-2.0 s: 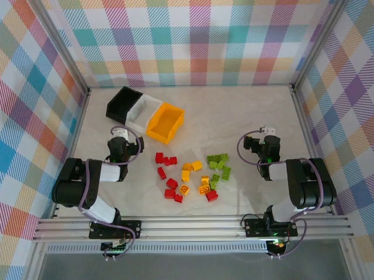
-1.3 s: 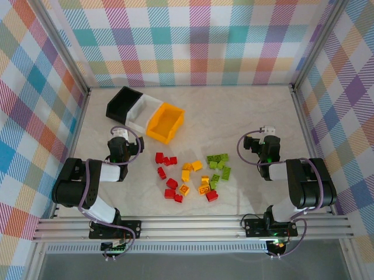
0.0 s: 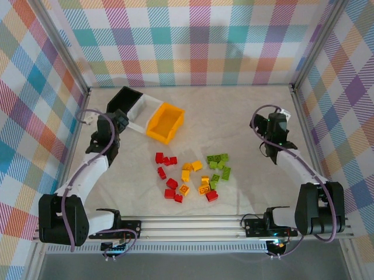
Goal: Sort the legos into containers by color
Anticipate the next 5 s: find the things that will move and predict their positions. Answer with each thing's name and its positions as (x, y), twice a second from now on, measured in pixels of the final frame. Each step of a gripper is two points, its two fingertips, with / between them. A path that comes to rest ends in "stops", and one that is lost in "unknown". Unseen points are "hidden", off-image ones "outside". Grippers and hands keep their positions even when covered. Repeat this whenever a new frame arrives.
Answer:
black bin: (124, 105) (124, 105) (124, 105) (124, 110) (125, 115) (151, 122) (163, 127) (160, 129) stops
white bin: (144, 114) (144, 114) (144, 114) (146, 117) (148, 121) (176, 123) (189, 128) stops
orange bin: (165, 123) (165, 123) (165, 123) (169, 124) (172, 126) (202, 125) (215, 128) stops
robot's left gripper: (102, 130)/(117, 115) (109, 133)/(122, 116) (115, 140)/(127, 124) (116, 141)/(129, 126) (117, 142)/(130, 127) (121, 145)/(134, 130) (126, 146)/(141, 133) (129, 146)/(144, 133) (141, 150)/(157, 140) (146, 156)/(163, 149) (141, 165)/(158, 158)
robot's right gripper: (259, 118)/(277, 128) (212, 122)/(227, 131) (172, 117)/(185, 125) (173, 125)/(180, 129) (184, 126)/(185, 126) (218, 122)/(220, 122) (223, 128)/(225, 128) (217, 120)/(228, 123) (218, 145)/(230, 149) (212, 169)/(225, 173) (205, 197)/(220, 194)

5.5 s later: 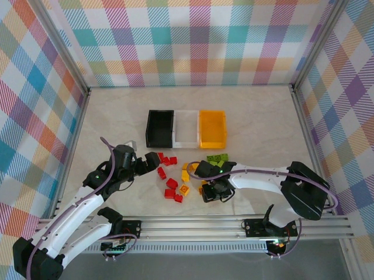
red lego brick: hidden hidden hidden (213, 129) (214, 128) (214, 128) (214, 128) (214, 128) (214, 128) (212, 125) (210, 122)
red lego brick: (169, 194) (169, 194) (169, 194) (169, 194) hidden hidden hidden hidden hidden hidden (209, 134)
robot's left gripper: (139, 166)/(157, 158) (138, 167)/(155, 158) (138, 171)/(156, 163) (149, 180)/(168, 178) (157, 189)/(175, 192) (163, 188)/(174, 191) (161, 189)/(173, 192) (160, 189)/(168, 191) (190, 140)/(198, 140) (210, 118)/(218, 118) (208, 116)/(227, 115)
robot's right gripper: (207, 198)/(216, 196) (207, 167)/(216, 166) (208, 128)/(217, 130) (205, 128)/(219, 131) (210, 141)/(224, 144) (210, 139)/(224, 142) (210, 139)/(225, 142) (213, 136)/(228, 139) (223, 145)/(238, 150) (226, 151)/(241, 156) (225, 156)/(240, 161)

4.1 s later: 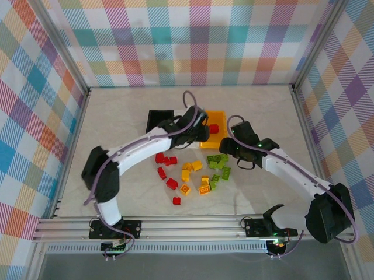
long green lego brick: (226, 173) (226, 173) (226, 173) (227, 174) (227, 174) hidden hidden hidden (183, 134) stops
robot's left gripper: (197, 131)/(204, 132) (210, 117)/(220, 117) (204, 118)/(224, 117) (175, 147)/(196, 148) (149, 157)/(171, 155) (144, 159)/(165, 157) (138, 165)/(160, 163) (136, 169)/(159, 168) (145, 171)/(166, 171) (153, 173)/(171, 173) (156, 174)/(165, 174)
robot's right gripper: (224, 147)/(239, 151) (226, 152)/(241, 157) (225, 157)/(240, 162) (223, 169)/(237, 174) (223, 173)/(235, 176) (229, 174)/(235, 175) (214, 148)/(219, 148) (181, 127)/(187, 127) (186, 130)/(200, 131) (204, 150)/(219, 152) (208, 151)/(223, 153)

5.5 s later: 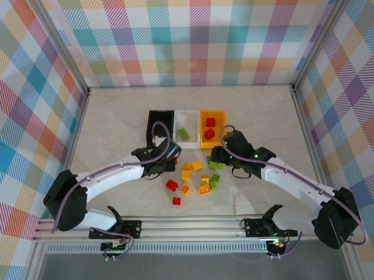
green lego brick: (215, 178) (215, 178) (215, 178) (215, 178) (215, 178) hidden hidden hidden (182, 130) stops
robot's left gripper: (164, 162)/(169, 162) (209, 124)/(213, 124) (206, 122)/(224, 125) (171, 147)/(193, 148) (146, 164)/(167, 162) (140, 165)/(163, 163) (138, 170)/(160, 169) (141, 174)/(162, 173) (171, 179)/(188, 186) (177, 185)/(190, 193) (182, 186)/(189, 190)
robot's right gripper: (215, 154)/(230, 156) (224, 164)/(239, 168) (221, 168)/(236, 172) (214, 173)/(229, 177) (211, 173)/(223, 176) (216, 172)/(222, 173) (184, 132)/(190, 132) (179, 124)/(193, 125) (201, 144)/(216, 146) (209, 148)/(224, 151) (212, 149)/(228, 152)

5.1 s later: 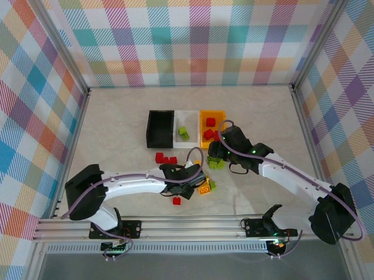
yellow lego brick: (197, 165) (197, 165) (197, 165) (197, 165) (197, 165) hidden hidden (162, 130) stops
robot's left gripper: (182, 185)/(189, 189) (161, 136)/(167, 135) (158, 123)/(174, 121) (152, 139)/(174, 135) (137, 161)/(159, 156) (135, 163)/(156, 157) (129, 170)/(151, 164) (129, 174)/(150, 168) (146, 178)/(167, 177) (160, 183)/(178, 186) (167, 183)/(177, 186)
robot's right gripper: (212, 149)/(228, 152) (213, 151)/(228, 155) (209, 158)/(224, 161) (191, 161)/(206, 160) (189, 165)/(202, 162) (194, 167)/(202, 165) (172, 142)/(180, 141) (154, 128)/(167, 127) (173, 135)/(187, 134) (193, 153)/(207, 153) (197, 152)/(212, 151)

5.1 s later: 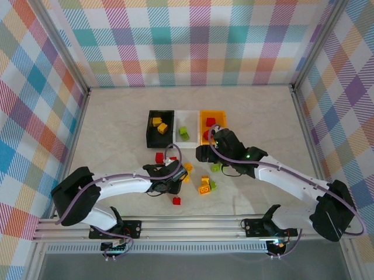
green lego brick: (213, 185) (213, 185) (213, 185) (213, 185) (213, 185) (213, 185) hidden hidden hidden (190, 140) (190, 140)
robot's left gripper: (167, 183)/(176, 185) (197, 142)/(206, 143) (209, 125)/(221, 127) (200, 123)/(222, 126) (161, 154)/(183, 155) (151, 161)/(173, 161) (150, 163)/(171, 163) (145, 166)/(166, 165) (145, 173)/(166, 173) (155, 183)/(176, 188) (170, 197)/(184, 204)
robot's right gripper: (199, 152)/(213, 152) (215, 161)/(230, 162) (219, 167)/(235, 169) (210, 177)/(224, 178) (209, 181)/(221, 181) (213, 183)/(222, 183) (216, 186)/(225, 186) (202, 160)/(206, 160) (184, 130)/(190, 131) (184, 128)/(199, 130) (198, 143)/(213, 145)

